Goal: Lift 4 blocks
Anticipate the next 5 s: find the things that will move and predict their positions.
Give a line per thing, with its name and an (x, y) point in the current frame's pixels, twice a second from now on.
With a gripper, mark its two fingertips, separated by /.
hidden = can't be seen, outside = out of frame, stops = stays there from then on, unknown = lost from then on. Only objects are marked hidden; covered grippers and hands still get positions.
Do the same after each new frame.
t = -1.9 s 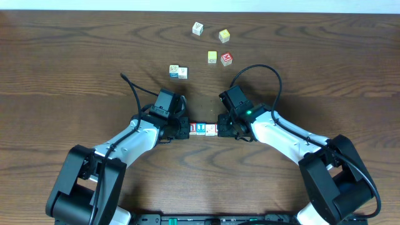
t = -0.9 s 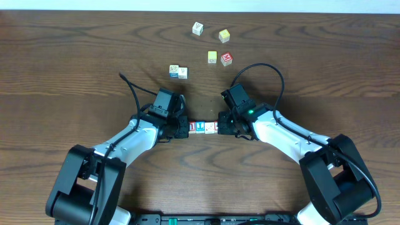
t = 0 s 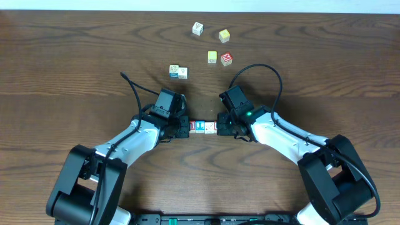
red U letter block: (191, 127) (191, 125) (190, 124) (189, 124) (190, 121) (190, 119) (190, 119) (189, 119) (190, 116) stops
blue letter block: (200, 127) (200, 126) (199, 125) (198, 124) (199, 121) (200, 120) (200, 119) (199, 118) (200, 116) stops
white picture block: (209, 128) (209, 126) (209, 125) (208, 124) (209, 122) (210, 120) (210, 119) (209, 117) (210, 116) stops
red A letter block: (219, 128) (219, 127) (218, 125) (218, 123) (219, 121) (219, 120) (219, 118) (219, 116) stops
robot's left gripper: (185, 128)/(186, 128) (185, 126)/(186, 126) (184, 126)/(185, 126) (184, 126)/(185, 126) (184, 122)/(185, 122) (184, 120)/(185, 120) (185, 120)/(186, 120) (185, 121)/(186, 121) (184, 117)/(185, 117) stops
robot's right gripper: (222, 126)/(222, 126) (222, 126)/(222, 126) (222, 123)/(222, 123) (222, 122)/(222, 122) (222, 120)/(222, 120) (222, 117)/(222, 117) (223, 117)/(223, 117) (223, 115)/(223, 115) stops

